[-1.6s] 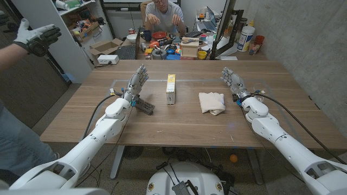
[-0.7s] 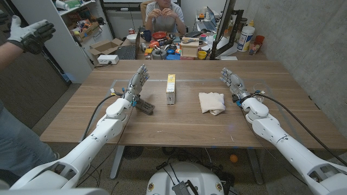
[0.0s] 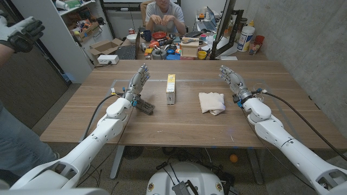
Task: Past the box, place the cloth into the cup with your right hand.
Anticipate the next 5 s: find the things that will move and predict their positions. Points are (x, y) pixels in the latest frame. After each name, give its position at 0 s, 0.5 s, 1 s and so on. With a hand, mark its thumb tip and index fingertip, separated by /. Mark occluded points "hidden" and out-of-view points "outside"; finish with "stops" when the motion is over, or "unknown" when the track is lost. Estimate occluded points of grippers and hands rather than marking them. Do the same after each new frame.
right robot hand: (219, 75)/(222, 66) (218, 77)/(220, 67) (218, 78)/(218, 69) (215, 78)/(215, 70) (208, 82)/(209, 73) (202, 89)/(204, 76) (201, 94)/(202, 79) (202, 98)/(201, 82) (203, 102)/(201, 86) (207, 107)/(203, 92) (210, 108)/(205, 96)
operator's gloved right hand: (2, 16)/(34, 17) (1, 19)/(28, 18) (1, 21)/(22, 18) (2, 22)/(20, 20) (6, 24)/(22, 23) (7, 28)/(27, 29) (8, 34)/(31, 35) (11, 42)/(34, 39) (19, 48)/(39, 44) (24, 54)/(46, 50) (23, 66)/(46, 56)
bare human hand on the left: (159, 21)/(162, 24) (160, 19)/(163, 21) (161, 18)/(163, 20) (161, 18)/(163, 20) (156, 12)/(157, 12) (151, 4)/(151, 1) (151, 4)/(152, 1) (154, 6)/(157, 5) (160, 10)/(162, 10) (161, 8)/(165, 8) (161, 8)/(165, 8)
bare human hand on the right: (165, 21)/(163, 24) (165, 19)/(164, 22) (165, 18)/(164, 21) (165, 18)/(164, 21) (164, 18)/(163, 20) (164, 18)/(162, 20) (164, 19)/(162, 21) (163, 15)/(162, 17) (163, 9)/(161, 10) (163, 8)/(159, 8) (163, 8)/(159, 8)

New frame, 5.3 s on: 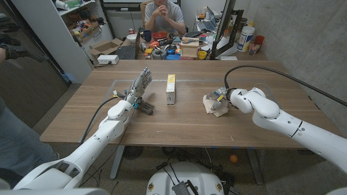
cream cloth: (216, 105) (215, 106) (214, 105) (215, 101) (218, 95) (221, 88) (225, 81) (231, 76) (239, 77) (246, 78) (253, 79)
right robot hand: (211, 108)/(206, 98) (211, 106)/(206, 99) (210, 104)/(205, 97) (211, 99)/(207, 91) (214, 92)/(210, 85) (218, 86)/(214, 79) (222, 78)/(218, 72) (228, 73)/(225, 67) (237, 73)/(234, 67) (243, 75)/(240, 69) (250, 76)/(247, 70)
operator's gloved right hand: (22, 67)/(46, 60) (24, 62)/(37, 62) (22, 56)/(33, 57) (18, 50)/(29, 50) (16, 43)/(27, 44) (17, 37)/(29, 37) (20, 33)/(32, 32) (26, 34)/(38, 34) (32, 38)/(44, 38) (37, 40)/(49, 40) (42, 43)/(54, 42)

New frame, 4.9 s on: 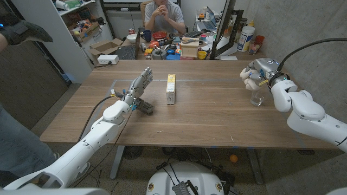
cream cloth: (251, 79) (259, 80) (262, 82) (262, 85) (262, 87) (262, 89) (262, 88) (262, 87) stops
left robot hand: (145, 71)/(149, 67) (146, 71)/(150, 67) (146, 71)/(150, 67) (147, 71)/(151, 67) (147, 71)/(151, 67) (148, 70)/(152, 67) (150, 70)/(153, 67) stops
right robot hand: (248, 76)/(246, 70) (257, 77)/(254, 70) (260, 80)/(258, 73) (260, 83)/(258, 76) (260, 85)/(258, 79) (260, 88)/(258, 82) (257, 87)/(255, 83) (255, 86)/(253, 82) (254, 85)/(254, 76) (252, 80)/(253, 70) (248, 73)/(250, 64)
operator's gloved right hand: (42, 42)/(53, 41) (44, 47)/(56, 46) (50, 53)/(62, 51) (53, 56)/(64, 55) (55, 60)/(66, 58) (57, 63)/(69, 62) (50, 59)/(68, 52) (45, 53)/(65, 45) (41, 49)/(62, 39) (34, 41)/(54, 29) (24, 32)/(41, 16)

